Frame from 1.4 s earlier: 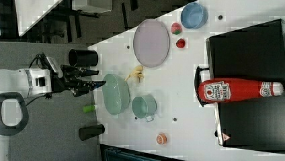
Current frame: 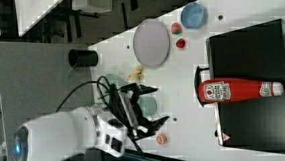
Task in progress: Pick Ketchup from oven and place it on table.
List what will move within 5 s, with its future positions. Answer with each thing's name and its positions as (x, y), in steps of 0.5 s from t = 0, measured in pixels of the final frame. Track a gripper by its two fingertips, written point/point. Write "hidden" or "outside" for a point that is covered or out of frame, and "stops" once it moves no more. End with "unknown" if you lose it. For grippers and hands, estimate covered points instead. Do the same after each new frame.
red ketchup bottle: (237, 90) (237, 90) (227, 88) (204, 82) (181, 76) (175, 81) (173, 87) (170, 94) (173, 88) (174, 86) (174, 88)
black two-finger gripper: (158, 89)/(169, 117) (207, 80)/(215, 110) (212, 79)/(216, 107) (192, 74)/(197, 99) (173, 70)/(178, 92) (168, 75)/(173, 94) (167, 82)/(170, 98) (165, 89)/(168, 102) (165, 83)/(168, 99) (154, 76)/(158, 95) (123, 70)/(130, 91)

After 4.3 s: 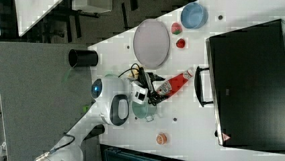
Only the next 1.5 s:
black two-finger gripper: (165, 79)/(169, 97) (133, 72)/(139, 92) (113, 71)/(120, 94) (98, 74)/(105, 98)

